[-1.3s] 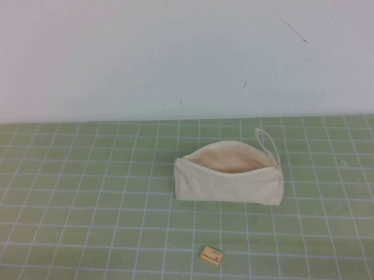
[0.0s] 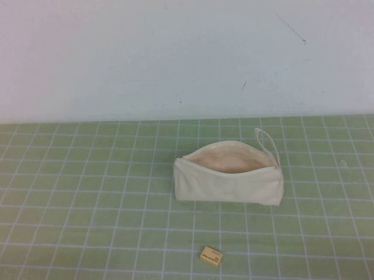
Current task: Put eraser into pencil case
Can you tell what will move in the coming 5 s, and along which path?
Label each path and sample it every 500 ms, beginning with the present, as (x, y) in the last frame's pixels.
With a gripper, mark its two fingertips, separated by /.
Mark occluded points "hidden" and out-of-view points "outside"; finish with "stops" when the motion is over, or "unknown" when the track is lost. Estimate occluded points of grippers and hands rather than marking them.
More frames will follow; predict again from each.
small tan eraser: (212, 256) (212, 256) (212, 256) (212, 256) (212, 256) hidden hidden (209, 216) hidden hidden hidden
robot's right gripper: outside outside outside (334, 202)/(334, 202) (246, 255)/(247, 251) (203, 268)/(214, 245) (210, 259)/(219, 243) (203, 255)/(209, 245) (223, 157)/(230, 149) (216, 157)/(227, 147) (212, 133)/(214, 131)

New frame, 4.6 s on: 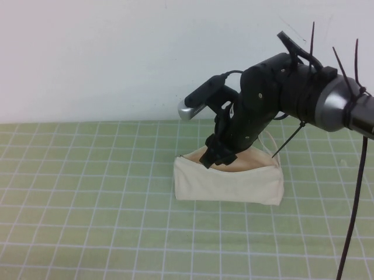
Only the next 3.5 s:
robot's right gripper: (215, 158)/(227, 147) (209, 130)/(209, 129) (280, 179)/(280, 179) (345, 258)/(345, 258) outside outside outside outside

